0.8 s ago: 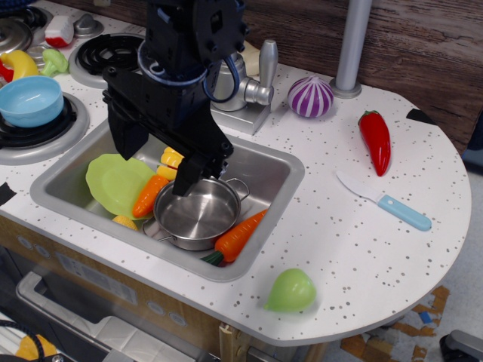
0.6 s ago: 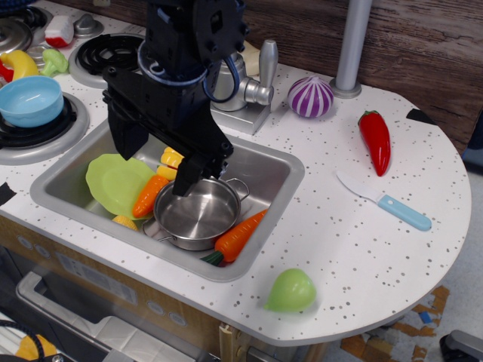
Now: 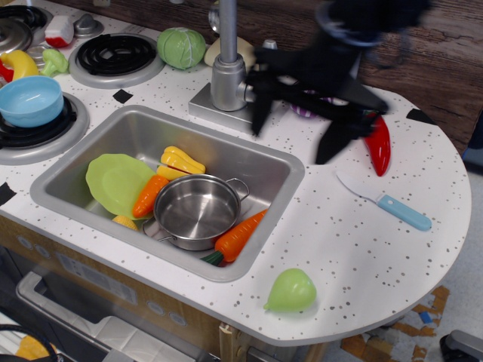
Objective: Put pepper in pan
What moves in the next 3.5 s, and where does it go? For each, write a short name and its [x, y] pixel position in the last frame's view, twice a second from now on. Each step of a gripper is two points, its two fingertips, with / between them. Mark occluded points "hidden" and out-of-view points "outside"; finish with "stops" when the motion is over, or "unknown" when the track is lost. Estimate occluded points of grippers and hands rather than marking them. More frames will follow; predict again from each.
red chili pepper: [376, 141] [376, 141] [374, 141] [372, 141] [365, 143] [319, 100] [256, 150] [194, 201]
black robot gripper: [255, 134]/[319, 162] [347, 116]/[400, 139] [348, 129]/[396, 149] [348, 140]/[390, 157] [345, 146]/[374, 159] [299, 102]/[332, 120] [250, 130]/[288, 151] [200, 159]/[243, 182]

